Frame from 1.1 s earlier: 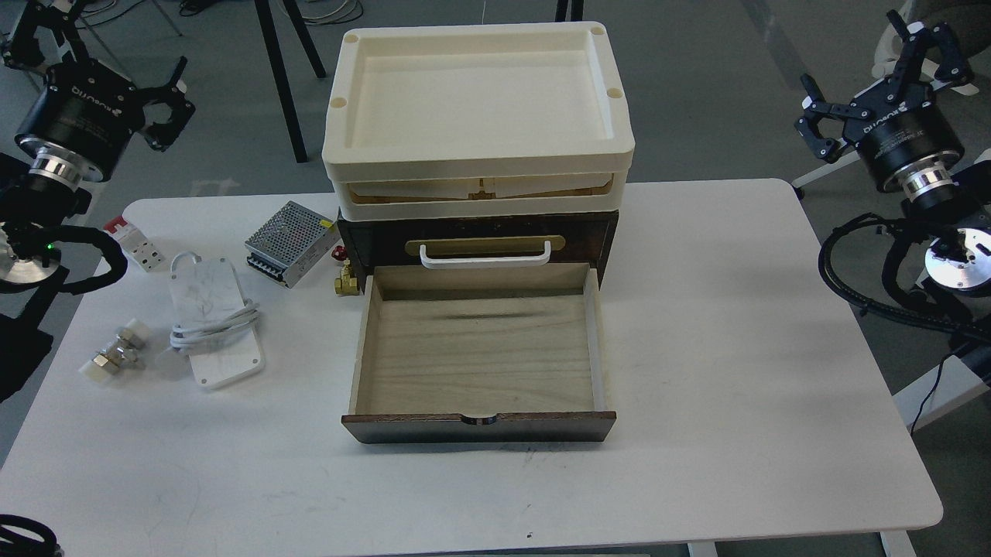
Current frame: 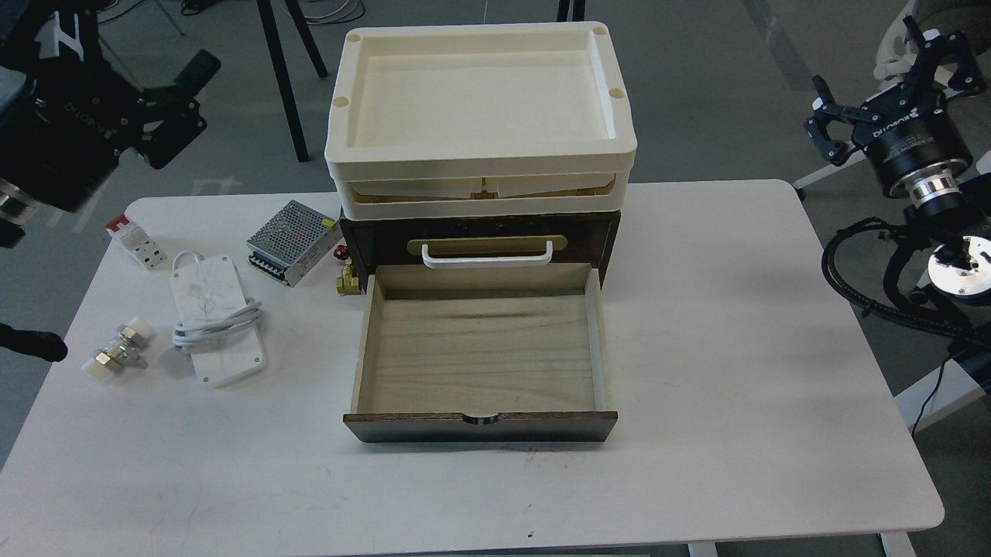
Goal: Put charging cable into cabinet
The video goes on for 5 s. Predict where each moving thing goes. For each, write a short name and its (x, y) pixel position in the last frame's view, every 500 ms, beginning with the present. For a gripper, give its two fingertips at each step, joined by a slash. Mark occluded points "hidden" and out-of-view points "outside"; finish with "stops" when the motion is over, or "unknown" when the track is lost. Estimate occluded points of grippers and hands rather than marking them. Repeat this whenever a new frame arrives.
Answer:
white power strip with cable: (215, 322) (215, 322) (215, 322) (215, 322) (218, 323) (221, 323) (286, 333) (358, 343) (436, 352) (478, 357) (485, 359)
robot's left gripper: outside/(226, 73) (292, 314)/(246, 289) (260, 304)/(211, 285) (250, 329)/(201, 309) (247, 337)/(216, 324) (243, 331)/(229, 324) (237, 302)/(237, 302) (231, 286)/(231, 286) (426, 326)/(426, 326) (449, 306)/(443, 307) (435, 259)/(417, 284)
robot's right gripper: (910, 26)/(826, 79) (930, 41)/(843, 91) (930, 44)/(844, 94) (932, 47)/(846, 96) (935, 50)/(848, 98) (937, 57)/(851, 105) (942, 59)/(855, 106) (955, 61)/(866, 107) (964, 64)/(875, 110) (962, 71)/(875, 117) (962, 73)/(875, 118)

